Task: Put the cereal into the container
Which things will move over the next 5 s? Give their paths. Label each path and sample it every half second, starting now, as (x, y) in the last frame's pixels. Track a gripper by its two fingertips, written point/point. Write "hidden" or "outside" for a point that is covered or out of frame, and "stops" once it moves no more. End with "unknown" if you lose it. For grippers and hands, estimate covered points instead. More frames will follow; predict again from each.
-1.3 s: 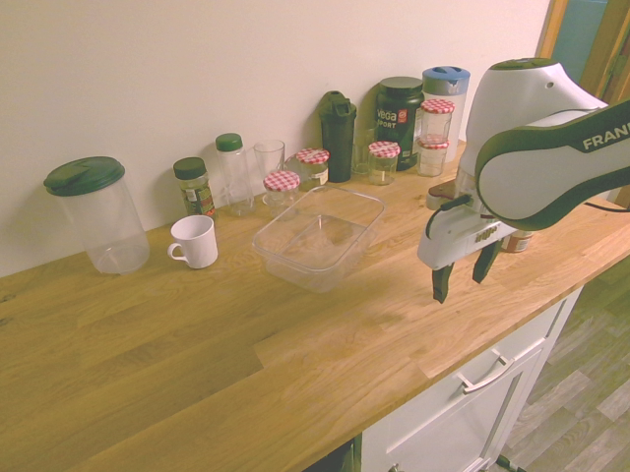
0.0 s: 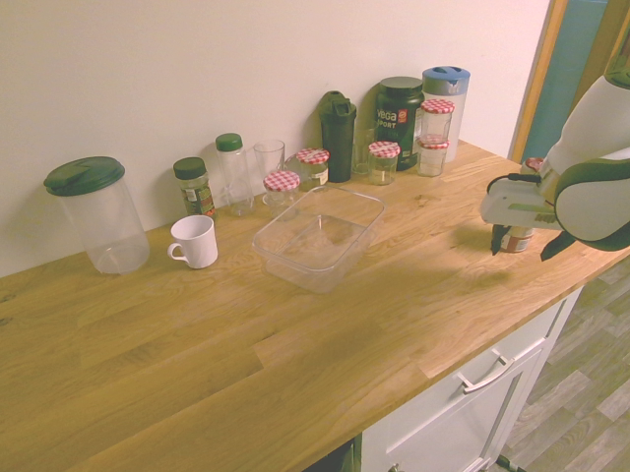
small cereal cup: (515, 227) (515, 227) (512, 218) (503, 210) (500, 209) (496, 202) (490, 172) (436, 159) (364, 182) (320, 207) (326, 221)
robot gripper: (494, 254)/(542, 259) (511, 231)/(557, 239) (492, 221)/(536, 225) (482, 212)/(523, 214) (484, 210)/(519, 212) (484, 202)/(514, 205) (476, 175)/(510, 176) (418, 165)/(456, 160) (350, 188)/(384, 177) (309, 212)/(340, 199) (315, 227)/(344, 214)

